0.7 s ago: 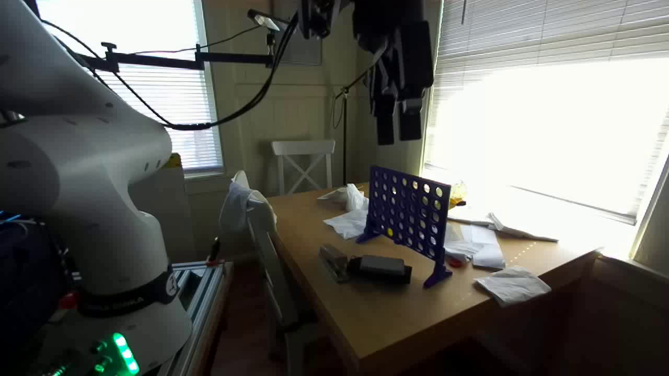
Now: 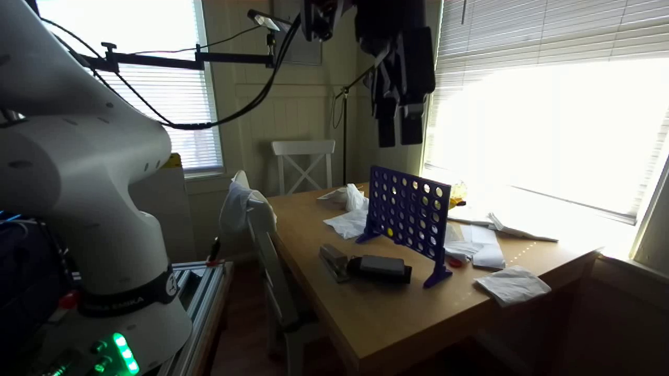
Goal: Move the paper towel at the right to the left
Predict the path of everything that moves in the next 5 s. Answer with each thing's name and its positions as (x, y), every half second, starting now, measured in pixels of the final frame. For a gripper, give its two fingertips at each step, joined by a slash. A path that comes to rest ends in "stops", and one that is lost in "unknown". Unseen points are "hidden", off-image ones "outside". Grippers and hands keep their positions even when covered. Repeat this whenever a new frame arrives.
gripper: (414, 143)/(390, 147) (481, 187)/(443, 173) (520, 212)/(473, 188) (536, 261)/(493, 228) (539, 262)/(497, 229) (540, 278)/(500, 246) (530, 295)/(500, 260) (531, 311)/(504, 274) (529, 316)/(505, 279) (514, 307)/(502, 286) (513, 293)/(503, 277)

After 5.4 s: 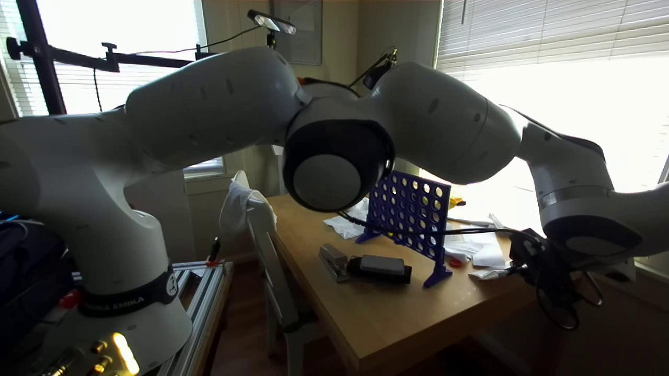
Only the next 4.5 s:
white paper towel: (498, 274) (511, 271) (551, 232) (530, 194) (467, 189) (401, 188) hidden hidden hidden hidden
gripper: (507, 275)/(507, 274) (524, 272)/(524, 272) (556, 222)/(555, 221) (531, 182)/(531, 182) (470, 173)/(470, 173) (404, 175)/(404, 175) (388, 173)/(387, 173) (405, 166)/(394, 169) (442, 129)/(417, 143) (432, 119)/(406, 139)

